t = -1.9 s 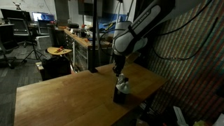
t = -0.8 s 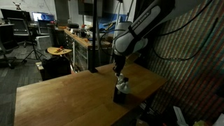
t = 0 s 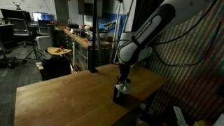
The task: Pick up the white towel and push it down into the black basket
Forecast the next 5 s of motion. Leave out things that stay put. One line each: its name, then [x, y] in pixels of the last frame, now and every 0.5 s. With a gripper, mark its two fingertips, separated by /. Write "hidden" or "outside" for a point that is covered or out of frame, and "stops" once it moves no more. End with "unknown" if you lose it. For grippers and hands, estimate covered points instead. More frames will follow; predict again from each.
white towel: [123, 88] [121, 91] [119, 91] [118, 88] [118, 86] stops
gripper: [123, 84]/[122, 84] [121, 90]/[120, 91] [119, 90]/[119, 91] [119, 85]/[118, 85] [122, 81]/[116, 83] [123, 76]/[115, 79] [124, 69]/[116, 72] [124, 73]/[115, 76] [124, 74]/[114, 78] [123, 73]/[113, 78] [122, 75]/[112, 81]

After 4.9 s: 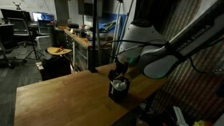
gripper: [122, 74]/[112, 80] [122, 76]/[111, 82] [121, 79]/[111, 86] [120, 82]/[110, 89] [122, 80]/[112, 88] [121, 81]/[112, 89] [120, 83]/[112, 89] [116, 84]/[114, 87] [115, 85]/[114, 86] stops

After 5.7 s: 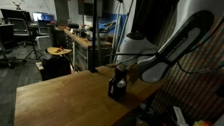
gripper: [116, 84]/[115, 85] [115, 84]/[114, 85] [116, 83]/[111, 88] [117, 80]/[110, 88] [117, 80]/[110, 86] [114, 82]/[112, 84] [113, 83]/[112, 84] [115, 80]/[114, 81] [117, 79]/[116, 80] [117, 82]/[116, 82] [116, 84]/[115, 85]

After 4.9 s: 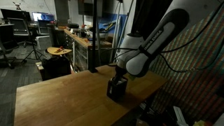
gripper: [116, 83]/[115, 84] [115, 87]/[115, 88] [116, 85]/[114, 88] [117, 77]/[112, 82] [119, 74]/[113, 80] [120, 74]/[114, 80] [121, 76]/[117, 80] [123, 80]/[122, 81] [124, 81]/[123, 81] [125, 81]/[123, 83] [127, 78]/[121, 84]

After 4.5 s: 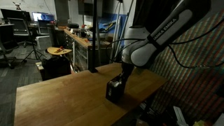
gripper: [125, 80]/[123, 83] [127, 78]/[121, 84] [126, 76]/[118, 83] [124, 79]/[119, 83] [122, 79]/[119, 82] [120, 80]/[119, 81] [120, 80]/[119, 81] [119, 81]/[119, 81] [119, 85]/[118, 86] [116, 87]/[116, 87] [117, 87]/[116, 87]

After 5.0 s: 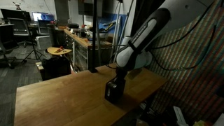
gripper: [117, 87]/[116, 87] [118, 85]/[117, 85] [119, 80]/[119, 80] [120, 77]/[119, 78] [117, 78]/[116, 79] [115, 81]/[114, 81] [116, 84]/[115, 85] [116, 86]/[115, 86] [118, 84]/[117, 84] [118, 82]/[117, 83] [118, 80]/[117, 80]

